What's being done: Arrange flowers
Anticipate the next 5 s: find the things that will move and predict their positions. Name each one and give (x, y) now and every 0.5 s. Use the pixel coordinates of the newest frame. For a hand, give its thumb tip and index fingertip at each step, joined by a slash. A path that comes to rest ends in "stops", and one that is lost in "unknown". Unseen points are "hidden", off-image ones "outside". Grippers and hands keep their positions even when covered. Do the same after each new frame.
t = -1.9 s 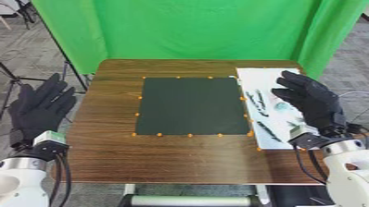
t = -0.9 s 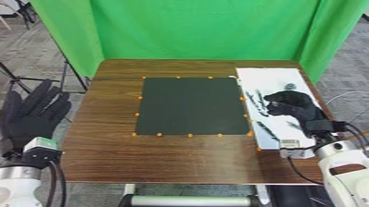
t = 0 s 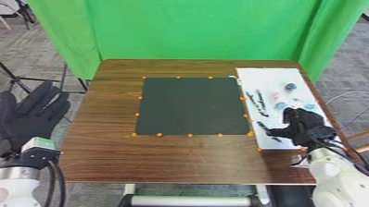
single leafy green stem: (269, 132) (269, 132) (269, 132) (269, 134) (279, 136) (229, 114) (178, 108) (168, 109) (163, 118) (162, 121) (161, 121)
left hand: (6, 93)/(49, 82) (4, 94)/(46, 83) (4, 95)/(46, 84) (7, 94)/(47, 83) (6, 93)/(46, 83) (1, 106)/(25, 95) (1, 111)/(35, 99) (5, 106)/(43, 96) (10, 103)/(49, 93) (14, 102)/(52, 93) (11, 101)/(49, 93)
right hand: (268, 133)/(285, 120) (267, 137)/(281, 122) (265, 137)/(269, 124) (265, 136)/(265, 125) (276, 136)/(277, 125) (226, 117)/(228, 109) (176, 112)/(177, 103) (166, 111)/(169, 101) (162, 119)/(164, 110) (160, 121)/(162, 112) (157, 118)/(164, 107)

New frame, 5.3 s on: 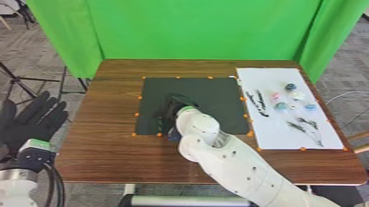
branching green sprig: (306, 130) (306, 130) (306, 130) (306, 130) (306, 130) (299, 123) (290, 114) (281, 105) (211, 103) (194, 110) (188, 118)
left hand: (9, 101)/(46, 93) (0, 106)/(34, 92) (0, 103)/(22, 90) (0, 105)/(23, 92) (0, 106)/(25, 92) (0, 107)/(24, 93) (0, 108)/(24, 95) (0, 110)/(23, 97) (3, 108)/(34, 98) (10, 106)/(42, 98) (17, 105)/(48, 97)
right hand: (155, 116)/(166, 103) (191, 98)/(204, 86) (291, 101)/(308, 89) (313, 121)/(333, 112) (314, 131)/(332, 123) (304, 126)/(319, 118) (292, 118)/(303, 111) (280, 110)/(288, 104) (214, 108)/(220, 102) (195, 114)/(201, 109) (188, 121)/(193, 115)

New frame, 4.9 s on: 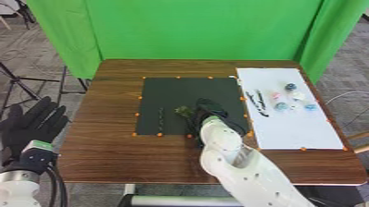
branching green sprig: (190, 117) (182, 121) stops
left hand: (17, 105)/(48, 98) (19, 103)/(51, 95) (18, 102)/(50, 94) (16, 103)/(47, 95) (14, 105)/(46, 97) (16, 105)/(48, 97) (17, 105)/(49, 97) (15, 105)/(48, 98) (10, 106)/(44, 98) stops
right hand: (189, 121)/(194, 116) (185, 121)/(187, 114) (186, 123)/(188, 115) (185, 120)/(192, 112) (189, 121)/(195, 113) (191, 129)/(191, 118) (186, 132)/(186, 120) (188, 129)/(194, 118) (217, 113)/(229, 104) (250, 99)/(260, 91) (250, 104)/(256, 94)

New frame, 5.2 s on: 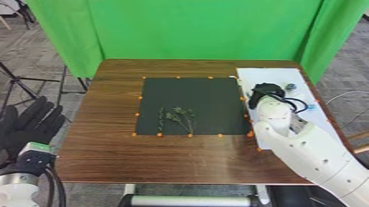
forked dark green stem: (257, 103) (259, 104) (239, 112) (221, 119) (220, 120) (221, 120) (220, 119) (220, 119) (220, 119) (220, 119) hidden
left hand: (10, 107)/(44, 98) (8, 106)/(42, 98) (18, 102)/(50, 94) (27, 95)/(57, 88) (29, 91)/(59, 84) (29, 91)/(59, 84) (28, 93)/(58, 86) (26, 96)/(56, 89) (23, 102)/(54, 94) (23, 105)/(54, 97) (28, 102)/(58, 95)
right hand: (250, 106)/(254, 96) (252, 107)/(255, 97) (236, 113)/(239, 103) (220, 119)/(223, 111) (218, 123)/(221, 114) (220, 122)/(224, 112) (229, 111)/(237, 101) (245, 104)/(255, 93) (272, 113)/(276, 100) (278, 115)/(280, 103) (248, 112)/(249, 102)

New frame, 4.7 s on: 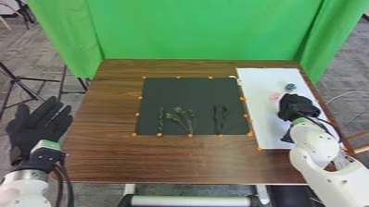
round pale blue flower: hidden hidden (163, 103) (152, 110) (150, 109) (149, 110) (149, 114) stops
left hand: (22, 105)/(54, 98) (31, 100)/(61, 93) (40, 95)/(68, 88) (45, 96)/(72, 90) (43, 94)/(70, 89) (42, 94)/(67, 89) (41, 94)/(65, 89) (40, 94)/(65, 89) (40, 95)/(64, 89) (32, 97)/(61, 90) (23, 99)/(53, 91)
right hand: (279, 115)/(281, 104) (227, 111)/(227, 100) (175, 106)/(174, 96) (154, 112)/(151, 102) (152, 112)/(150, 102) (150, 113)/(149, 102) (150, 115)/(150, 103) (151, 116)/(151, 103) (154, 112)/(154, 98) (186, 97)/(187, 84) (274, 94)/(279, 84)

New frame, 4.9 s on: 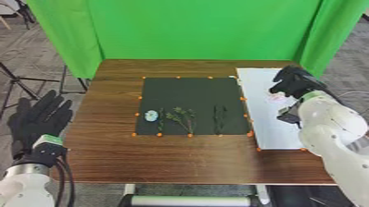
white flower with dark centre: hidden (297, 109) (298, 110) hidden hidden hidden hidden (165, 95) (163, 95) hidden hidden
left hand: (24, 99)/(54, 91) (21, 99)/(52, 91) (25, 99)/(56, 91) (25, 100)/(57, 92) (25, 102)/(57, 93) (31, 99)/(62, 91) (37, 96)/(68, 88) (44, 93)/(74, 86) (45, 90)/(74, 84) (45, 90)/(74, 83) (47, 88)/(75, 81)
right hand: (270, 91)/(274, 80) (291, 109)/(297, 100) (294, 115)/(299, 106) (283, 107)/(286, 99) (267, 95)/(270, 88) (237, 94)/(239, 86) (205, 95)/(205, 86) (172, 96)/(172, 86) (163, 96)/(162, 86) (161, 97)/(156, 82) (160, 101)/(151, 89)

